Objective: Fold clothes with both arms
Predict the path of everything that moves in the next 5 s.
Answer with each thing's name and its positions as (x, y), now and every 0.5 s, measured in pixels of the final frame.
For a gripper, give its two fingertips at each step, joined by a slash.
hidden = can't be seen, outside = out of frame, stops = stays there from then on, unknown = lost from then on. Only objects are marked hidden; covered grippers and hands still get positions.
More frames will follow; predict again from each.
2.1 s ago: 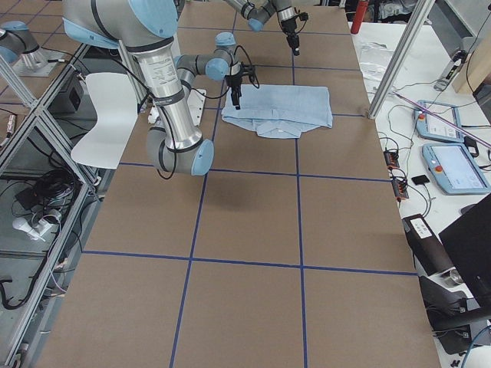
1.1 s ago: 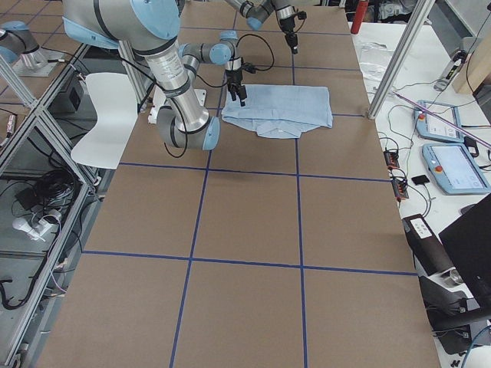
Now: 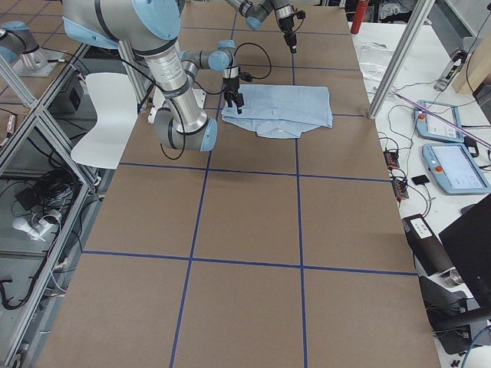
robot's right gripper: (231, 110)/(239, 114) (233, 117)/(241, 122) (231, 126)/(239, 131) (235, 123)/(243, 129) (247, 113)/(250, 121) (242, 111)/(232, 122) (236, 112)/(222, 120) (236, 112)/(222, 119) (239, 112)/(224, 119) (237, 114)/(222, 121) (235, 115)/(223, 121)

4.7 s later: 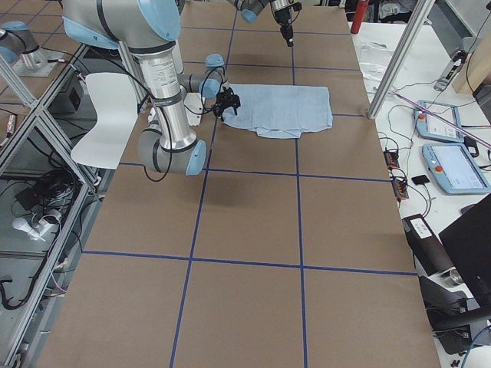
robot's left gripper: (290, 47)/(291, 47) (288, 46)/(290, 46) (288, 45)/(289, 45) (287, 45)/(289, 45) (277, 55)/(280, 54) (248, 74)/(252, 74) (230, 82)/(234, 83) (225, 85)/(229, 86) (224, 86)/(227, 87) (225, 87)/(225, 87) (224, 74)/(224, 74)
robot's right gripper: (236, 115)/(223, 121) (235, 115)/(224, 120) (233, 115)/(227, 118) (230, 115)/(230, 115) (227, 114)/(227, 114) (226, 115)/(226, 115) (226, 114)/(226, 114) (227, 114)/(226, 114) (227, 114)/(227, 114) (227, 113)/(227, 113) (225, 108)/(225, 108)

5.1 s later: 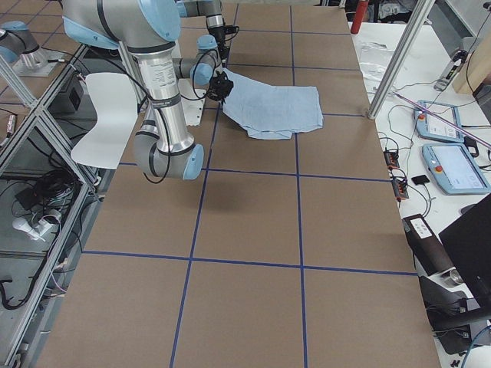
light blue shirt: (270, 107) (274, 107) (278, 108) (282, 109) (287, 110) (289, 110) stops
robot's left gripper: (223, 69)/(223, 69) (233, 53)/(233, 53) (266, 55)/(266, 55) (290, 62)/(291, 62) (307, 72)/(307, 72) (320, 65)/(325, 65) (316, 60)/(321, 61) (302, 41)/(304, 44) (296, 11)/(292, 17) outside outside
robot's right gripper: (224, 105)/(224, 105) (234, 89)/(234, 89) (271, 85)/(271, 85) (296, 88)/(296, 89) (308, 102)/(307, 102) (334, 100)/(326, 106) (344, 111)/(334, 123) (341, 143)/(336, 158) (335, 176)/(337, 196) (328, 211)/(333, 235) (298, 229)/(302, 255)

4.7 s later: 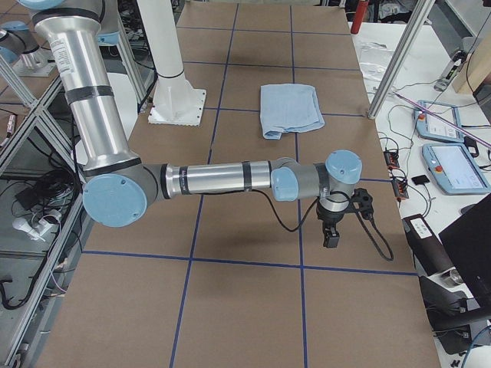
robot's right gripper: (320, 220)/(325, 245) (289, 232)/(292, 258) (280, 236)/(281, 262) (277, 235)/(277, 260) (276, 236)/(276, 262) (275, 237)/(275, 263) (271, 238)/(270, 264) stops

